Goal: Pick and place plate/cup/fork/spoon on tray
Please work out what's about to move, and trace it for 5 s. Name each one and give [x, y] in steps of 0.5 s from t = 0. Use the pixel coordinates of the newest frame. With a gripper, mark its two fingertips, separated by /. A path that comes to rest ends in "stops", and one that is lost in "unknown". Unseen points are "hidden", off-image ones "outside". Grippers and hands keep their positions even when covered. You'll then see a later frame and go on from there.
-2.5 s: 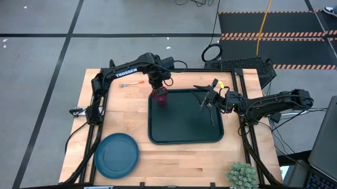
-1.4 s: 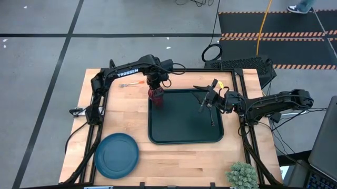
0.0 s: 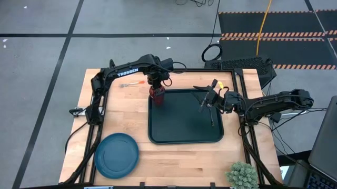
robot's left gripper: [155, 86]/[156, 88] [154, 85]/[155, 88] [152, 79]/[153, 82] [143, 100]/[144, 103] [132, 127]/[131, 130] [133, 139]/[132, 142] [134, 138]/[132, 141] [135, 136]/[133, 139] [134, 136]/[132, 139] [136, 136]/[134, 139] [137, 136]/[135, 138]

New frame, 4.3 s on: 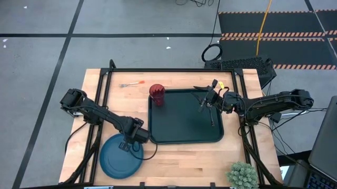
blue plate: [122, 156] [122, 156] [121, 156] [131, 160] [143, 161] [164, 150] [172, 137] [174, 138] [184, 129] [186, 121] [184, 121]
robot's left gripper: [135, 136]/[133, 139] [136, 134]/[134, 137] [135, 136]/[133, 139] [134, 135]/[134, 135] [141, 138]/[141, 138] [154, 129]/[154, 129] [163, 117]/[163, 117] [167, 116]/[167, 116] [177, 105]/[177, 105] [178, 101]/[178, 101] [179, 100]/[179, 101]
robot's right gripper: [191, 90]/[194, 86] [191, 90]/[194, 86] [191, 91]/[194, 86] [191, 91]/[194, 86] [191, 91]/[194, 86] [191, 90]/[194, 86] [191, 90]/[194, 85] [210, 82]/[214, 78] stops

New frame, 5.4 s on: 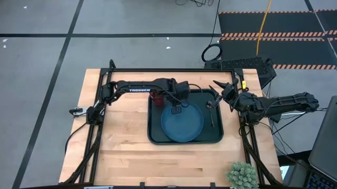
robot's left gripper: [178, 100]/[179, 101] [179, 103]/[179, 105] [184, 111]/[184, 112] [176, 113]/[176, 115] [176, 115]/[176, 117] [141, 84]/[142, 86] [128, 78]/[129, 79] [130, 82]/[130, 83] [130, 80]/[131, 82] [129, 84]/[129, 89] [128, 84]/[128, 89]
robot's right gripper: [210, 84]/[214, 80] [210, 84]/[214, 80] [210, 84]/[214, 79] [206, 88]/[209, 83] [203, 91]/[206, 86] [200, 91]/[203, 87] [190, 96]/[192, 90] [192, 96]/[194, 91] stops

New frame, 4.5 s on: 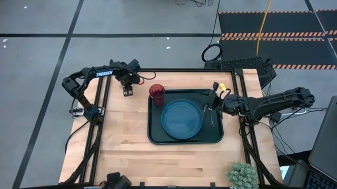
fork with orange handle: [132, 84] [132, 84] [132, 84] [132, 84] [132, 82] [127, 76] [132, 77] [144, 80] [154, 84] [163, 87] [168, 90]
robot's left gripper: [129, 84]/[129, 89] [128, 84]/[128, 88] [127, 82]/[128, 85] [129, 84]/[130, 87] [129, 83]/[129, 83] [127, 79]/[127, 79] [131, 78]/[131, 78] [139, 80]/[139, 80] [154, 87]/[154, 87] [160, 83]/[160, 83] [165, 87]/[165, 87]
robot's right gripper: [193, 96]/[195, 91] [193, 96]/[195, 91] [193, 96]/[195, 91] [193, 96]/[195, 91] [193, 96]/[195, 91] [193, 96]/[195, 91] [195, 91]/[198, 86] [190, 95]/[192, 90] [190, 94]/[192, 89] [189, 90]/[193, 85] [182, 99]/[184, 93]

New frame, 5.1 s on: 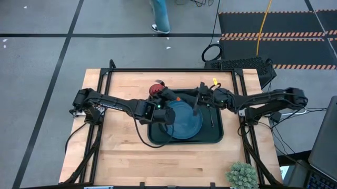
fork with orange handle: [168, 90] [171, 90] [174, 91] [175, 91] [180, 86] [188, 83] [197, 87] [200, 92] [202, 102] [201, 111] [204, 114]
robot's left gripper: [166, 87]/[166, 87] [169, 87]/[169, 87] [172, 88]/[172, 88] [172, 88]/[172, 88] [173, 88]/[172, 89] [172, 89]/[172, 91] [162, 82]/[163, 85] [151, 86]/[152, 89] [150, 87]/[151, 89] [147, 76]/[148, 78] [142, 63]/[144, 65]
robot's right gripper: [181, 96]/[183, 91] [179, 97]/[181, 92] [179, 97]/[180, 92] [180, 94]/[180, 94] [183, 91]/[183, 91] [193, 87]/[193, 87] [200, 95]/[200, 95] [202, 101]/[202, 101] [204, 112]/[204, 112] [202, 125]/[202, 125] [202, 126]/[202, 126]

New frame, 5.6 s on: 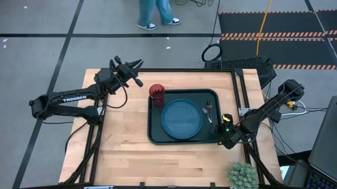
robot's left gripper: [142, 59]/[143, 61] [142, 59]/[143, 61] [142, 60]/[143, 61] [142, 59]/[143, 61] [144, 62]/[145, 63] [146, 66]/[147, 68] stops
robot's right gripper: [211, 128]/[211, 128] [212, 126]/[212, 126] [211, 126]/[213, 126] [211, 126]/[214, 125] [210, 124]/[211, 121] [206, 113]/[207, 110] [203, 111]/[203, 108] [202, 110]/[202, 107] [204, 107]/[204, 104] stops

